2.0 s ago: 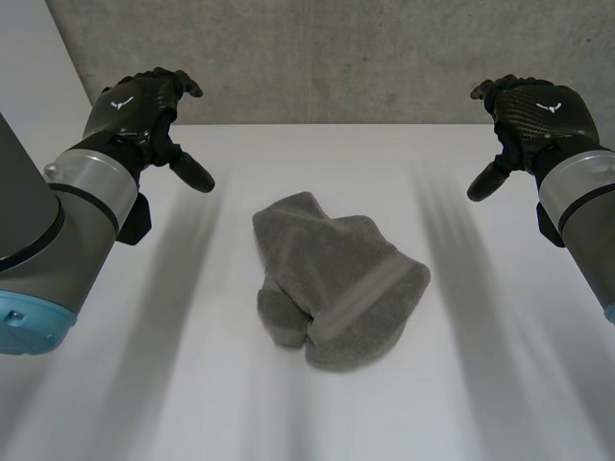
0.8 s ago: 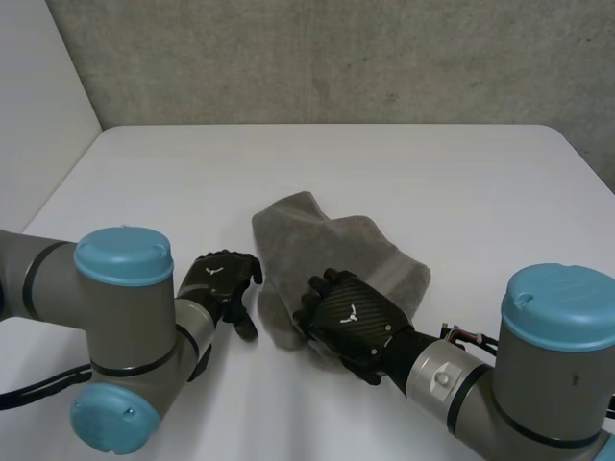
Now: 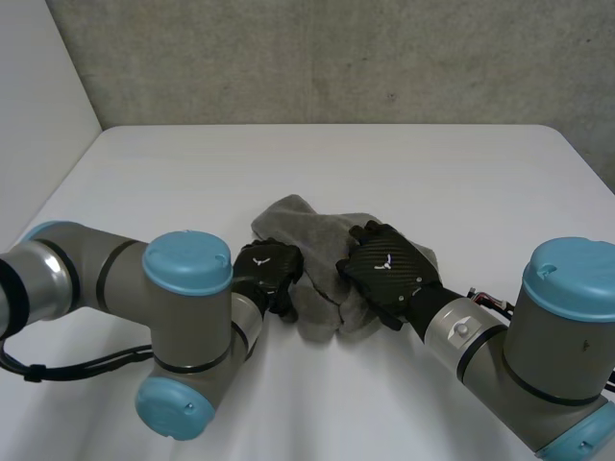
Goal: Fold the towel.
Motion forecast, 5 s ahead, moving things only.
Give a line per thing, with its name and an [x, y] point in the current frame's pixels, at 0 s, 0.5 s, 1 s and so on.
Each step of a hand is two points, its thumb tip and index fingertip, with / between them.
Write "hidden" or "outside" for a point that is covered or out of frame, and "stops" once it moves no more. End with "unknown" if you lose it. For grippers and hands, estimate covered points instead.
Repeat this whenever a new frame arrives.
grey towel: [339, 265] [348, 252] [351, 239] [329, 253] [329, 253] [329, 253] [333, 251] [343, 247] [343, 249] stops
left robot hand: [291, 318]/[296, 279] [266, 269]/[273, 243] [202, 215]/[205, 178] [165, 250]/[161, 177] [186, 299]/[208, 217] [204, 303]/[232, 244] [191, 274]/[208, 243] [168, 254]/[183, 223] [171, 260]/[193, 213] [189, 272]/[214, 221] [205, 277]/[228, 229]
right robot hand: [357, 297]/[341, 269] [398, 241]/[381, 213] [466, 179]/[445, 133] [494, 220]/[463, 133] [452, 282]/[400, 208] [423, 291]/[379, 239] [451, 242]/[426, 208] [492, 233]/[467, 180] [496, 242]/[454, 174] [486, 280]/[427, 207] [439, 303]/[398, 265]

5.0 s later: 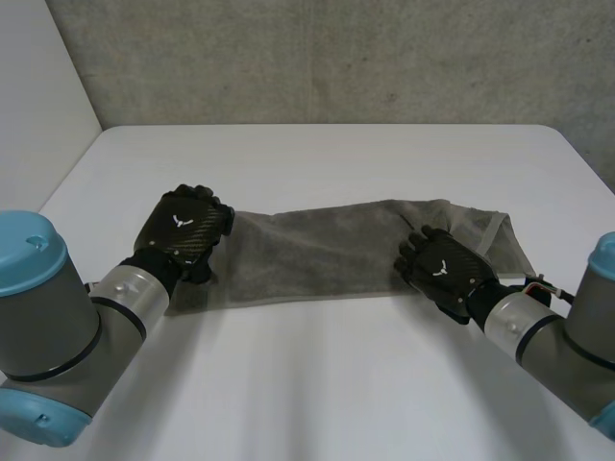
grey towel: [340, 252] [340, 252] [342, 251] [357, 241] [353, 247] [353, 247] [353, 247] [353, 247] [353, 247] [356, 244] [364, 239]
left robot hand: [205, 277]/[228, 229] [206, 280]/[229, 233] [206, 283]/[228, 236] [202, 294]/[226, 248] [182, 328]/[207, 274] [178, 324]/[204, 274] [184, 319]/[207, 279] [194, 318]/[213, 291] [196, 318]/[214, 294] [191, 296]/[205, 275] [162, 244]/[173, 225]
right robot hand: [439, 303]/[398, 265] [421, 291]/[401, 269] [447, 247]/[427, 222] [530, 195]/[519, 165] [519, 211]/[506, 178] [517, 213]/[504, 181] [516, 214]/[504, 182] [514, 216]/[500, 184] [512, 216]/[499, 184] [511, 210]/[497, 181] [507, 184]/[495, 161]

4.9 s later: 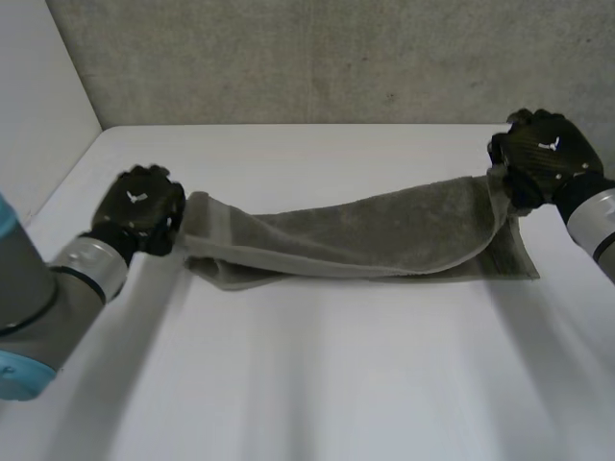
grey towel: [367, 237] [352, 246] [348, 250] stops
left robot hand: [166, 249]/[178, 229] [145, 226]/[155, 208] [170, 306]/[190, 259] [173, 315]/[189, 276] [174, 308]/[186, 287] [175, 299]/[192, 274] [178, 303]/[193, 267] [180, 306]/[189, 269] [179, 301]/[189, 283] [181, 303]/[192, 289] [183, 305]/[192, 283]
right robot hand: [508, 187]/[496, 163] [504, 173]/[491, 150] [496, 190]/[485, 170] [488, 199]/[477, 181] [484, 203]/[473, 185] [483, 204]/[472, 185] [482, 204]/[471, 185] [479, 205]/[468, 187] stops

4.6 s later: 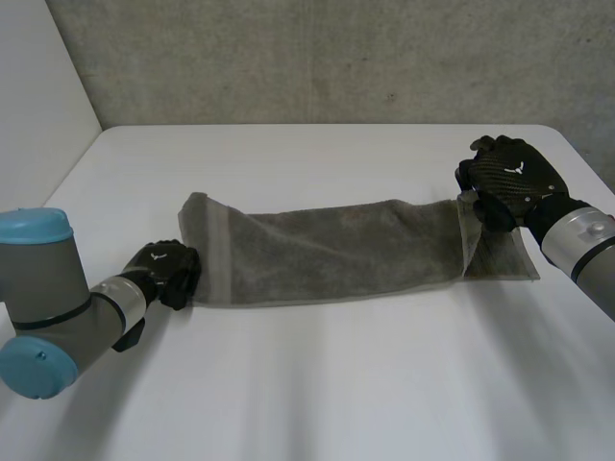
grey towel: [350, 251] [349, 251] [349, 252] [347, 252] [350, 247] [352, 226] [344, 189] [336, 152] [335, 182] [338, 205] [351, 197]
left robot hand: [182, 304]/[192, 289] [183, 305]/[192, 281] [184, 305]/[191, 274] [182, 305]/[189, 278] [174, 279]/[184, 260] [162, 234]/[172, 212] [151, 184]/[161, 164] [140, 134]/[150, 115] [145, 151]/[154, 136] [117, 150]/[127, 134] [103, 150]/[113, 132]
right robot hand: [477, 207]/[465, 189] [476, 207]/[464, 190] [475, 207]/[463, 190] [474, 209]/[462, 191] [477, 202]/[465, 183] [485, 176]/[474, 156] [494, 141]/[484, 120] [504, 106]/[495, 84] [508, 133]/[500, 113] [566, 139]/[560, 114] [594, 135]/[589, 108]

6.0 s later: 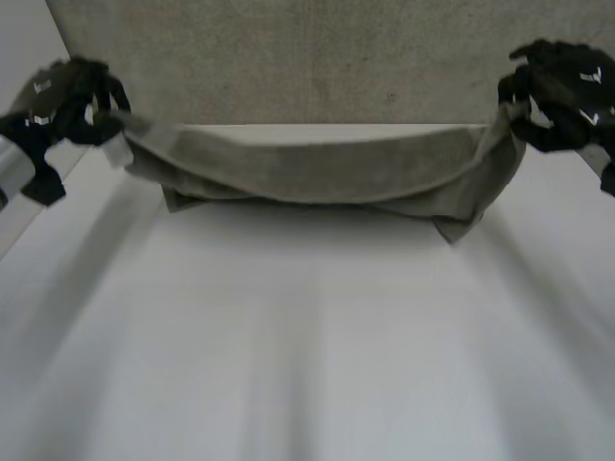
grey towel: [329, 177] [330, 203] [332, 229] [333, 255] [333, 256] [333, 253] [333, 255] [333, 255] [333, 255] [353, 256] [408, 260]
left robot hand: [119, 126]/[128, 111] [129, 153]/[137, 139] [140, 180]/[146, 167] [150, 206]/[155, 195] [162, 216]/[165, 194] [161, 221]/[157, 160] [156, 228]/[156, 156] [170, 252]/[175, 174] [173, 260]/[180, 181] stops
right robot hand: [514, 126]/[504, 103] [514, 154]/[506, 132] [514, 182]/[508, 160] [514, 210]/[510, 189] [499, 211]/[494, 180] [502, 219]/[494, 146] [518, 231]/[496, 154] [516, 279]/[493, 240] [521, 290]/[499, 263] [522, 292]/[504, 270] outside

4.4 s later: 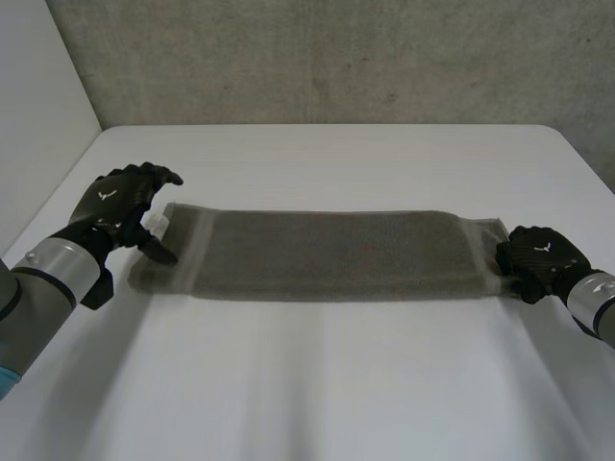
grey towel: [335, 255] [423, 259] [348, 261] [338, 264] stops
left robot hand: [174, 261]/[181, 182] [172, 260]/[178, 181] [172, 261]/[178, 181] [188, 238]/[195, 153] [274, 267]/[289, 191] [285, 283]/[292, 236] [265, 269]/[266, 240] [259, 260]/[261, 231] [290, 266]/[298, 226] [294, 260]/[302, 214] [253, 251]/[256, 209]
right robot hand: [522, 292]/[504, 270] outside [306, 240]/[279, 206] [330, 240]/[278, 167] [421, 299]/[380, 219] [434, 306]/[407, 267] [428, 306]/[404, 278] stops

